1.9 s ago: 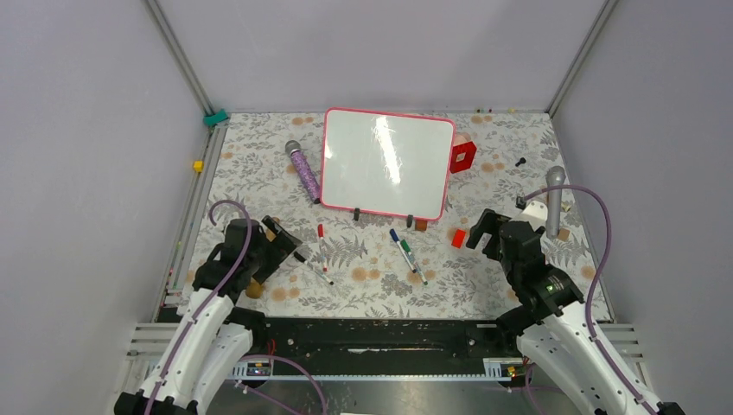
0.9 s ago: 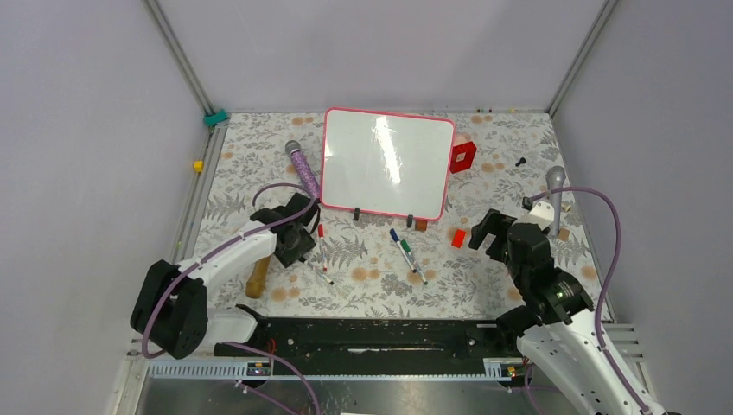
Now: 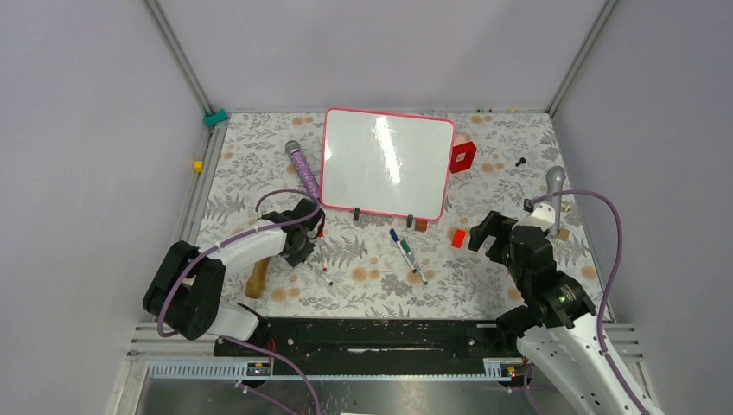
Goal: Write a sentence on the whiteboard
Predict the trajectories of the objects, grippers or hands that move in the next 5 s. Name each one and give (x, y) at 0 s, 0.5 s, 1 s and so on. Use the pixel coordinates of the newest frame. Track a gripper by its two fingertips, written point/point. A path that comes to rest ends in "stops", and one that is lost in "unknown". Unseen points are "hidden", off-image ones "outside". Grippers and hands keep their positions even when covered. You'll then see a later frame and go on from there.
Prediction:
black marker with white barrel: (316, 271) (320, 264) (352, 236) (377, 214) (394, 199) (401, 195) (402, 196) (404, 198) (413, 211) (434, 234) (446, 246)
black marker cap: hidden hidden (348, 207) (361, 196) (379, 182) (387, 179) (388, 181) (389, 184) (373, 182) hidden hidden
robot's left gripper: (298, 260)/(302, 257) (301, 242)/(302, 241) (331, 214)/(332, 213) (360, 197)/(360, 196) (384, 183)/(384, 182) (394, 183)/(394, 182) (395, 183)/(395, 182) (394, 184)/(394, 183) (350, 172)/(350, 171) (308, 207)/(309, 206) (298, 244)/(299, 243)
robot's right gripper: (472, 229)/(504, 238) (446, 236)/(475, 237) (415, 214)/(431, 213) (396, 204)/(411, 203) (399, 201)/(413, 202) (405, 197)/(414, 199) (408, 196)/(411, 196) (410, 197)/(412, 197) (419, 213)/(420, 213) (431, 232)/(433, 231) (438, 246)/(441, 246)

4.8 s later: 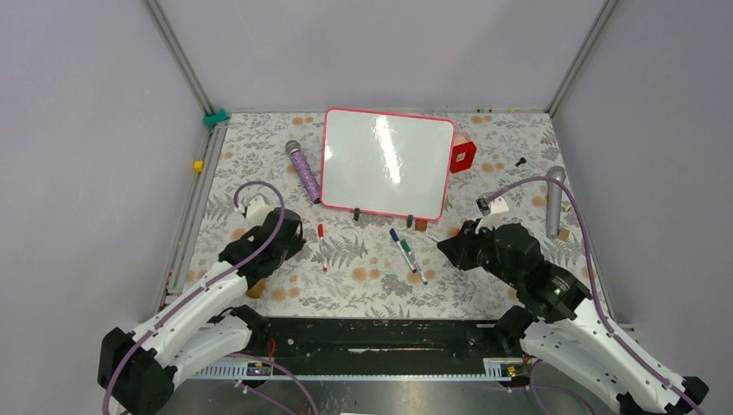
robot's left gripper: (297, 239)/(298, 238) (301, 250)/(302, 249) (302, 255)/(304, 254) (293, 242)/(319, 232) (311, 203)/(338, 197) (304, 166)/(325, 156) (323, 153)/(338, 150) (332, 163)/(340, 163) (338, 187)/(344, 188) (327, 194)/(342, 196) (305, 180)/(331, 176)
robot's right gripper: (439, 243)/(441, 243) (446, 248)/(449, 248) (456, 249)/(459, 249) (455, 246)/(458, 246) (460, 226)/(463, 226) (474, 206)/(476, 208) (468, 188)/(470, 189) (464, 184)/(467, 186) (467, 189)/(470, 190) (468, 189)/(471, 190) (470, 148)/(473, 148)

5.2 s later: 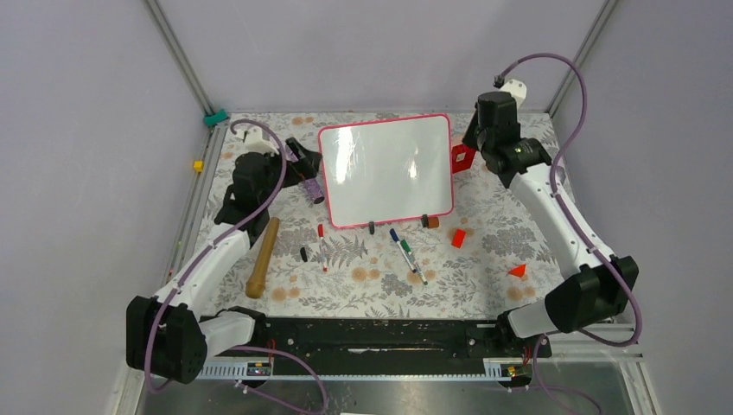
small brown cube: (433, 222) (433, 222) (433, 222) (433, 222) (433, 225) (434, 230) (435, 237) stops
robot's left gripper: (291, 162)/(319, 154) (293, 127)/(318, 114) (305, 135)/(329, 123) (305, 131)/(330, 121) (312, 129)/(336, 121) (314, 132)/(338, 125) (317, 153)/(339, 146) (310, 154)/(339, 147) (288, 140)/(318, 134) (293, 182)/(320, 181) (302, 215)/(325, 212)
robot's right gripper: (471, 131)/(474, 132) (459, 98)/(462, 99) (443, 99)/(445, 100) (435, 109)/(438, 110) (438, 113)/(441, 114) (441, 117)/(443, 118) (442, 118)/(444, 119) (447, 112)/(450, 113) (455, 94)/(458, 95) (454, 134)/(457, 135) (474, 175)/(476, 178)

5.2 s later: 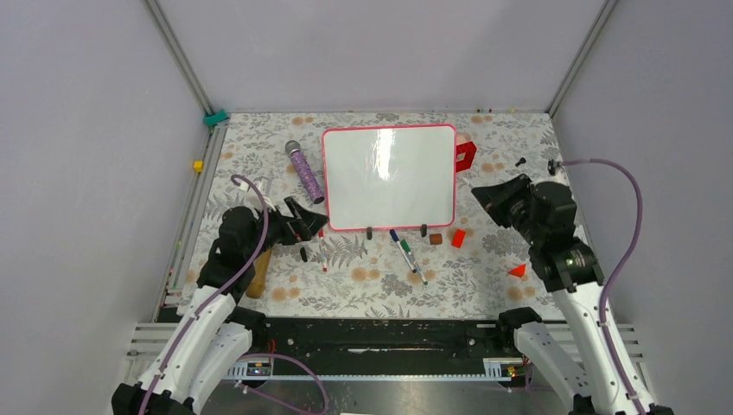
black marker with white barrel: hidden (464, 210) (455, 202) (447, 201) (440, 201) (435, 201) (437, 202) (439, 203) (439, 204) hidden hidden
robot's left gripper: (305, 220)/(327, 217) (310, 226)/(329, 224) (313, 222)/(332, 223) (314, 218)/(334, 217) (322, 205)/(342, 205) (327, 203)/(345, 204) (339, 212)/(352, 213) (336, 213)/(350, 215) (332, 215)/(340, 216) stops
robot's right gripper: (474, 189)/(476, 191) (465, 210)/(467, 211) (454, 203)/(456, 204) (436, 202)/(438, 203) (429, 203)/(432, 202) (434, 200)/(437, 200) (436, 201)/(439, 200) (437, 203)/(440, 202) (437, 205)/(440, 204) (420, 197)/(423, 197) (386, 168)/(390, 168)

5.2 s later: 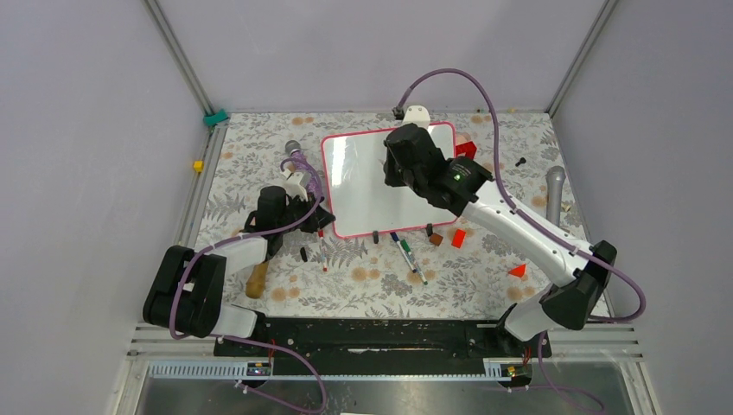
robot's right gripper: (386, 167)/(389, 166) (363, 157)/(366, 156) (346, 149)/(349, 148) (344, 155)/(347, 154) (344, 154)/(347, 153) (341, 147)/(344, 146) (340, 149)/(343, 148) (340, 148)/(343, 148) (337, 149)/(340, 148) (334, 152)/(337, 151) (334, 160)/(337, 159)

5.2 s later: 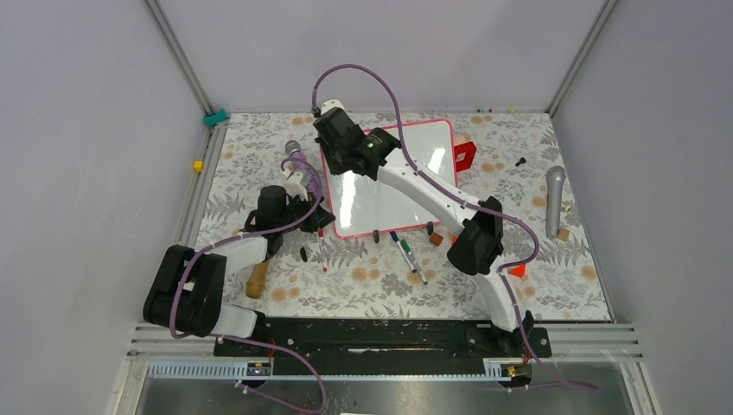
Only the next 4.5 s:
robot's left gripper: (333, 217)/(335, 217) (333, 217)/(335, 217) (332, 217)/(336, 217) (318, 208)/(340, 212) (305, 197)/(328, 198) (319, 196)/(338, 200) (330, 201)/(341, 203) (338, 201)/(341, 202) stops
robot's right gripper: (334, 164)/(337, 162) (340, 165)/(343, 163) (343, 163)/(346, 162) (352, 160)/(355, 158) (364, 160)/(367, 159) (374, 163)/(377, 162) (369, 162)/(372, 161) (359, 157)/(362, 155) (353, 159)/(356, 158) (354, 162)/(357, 161)

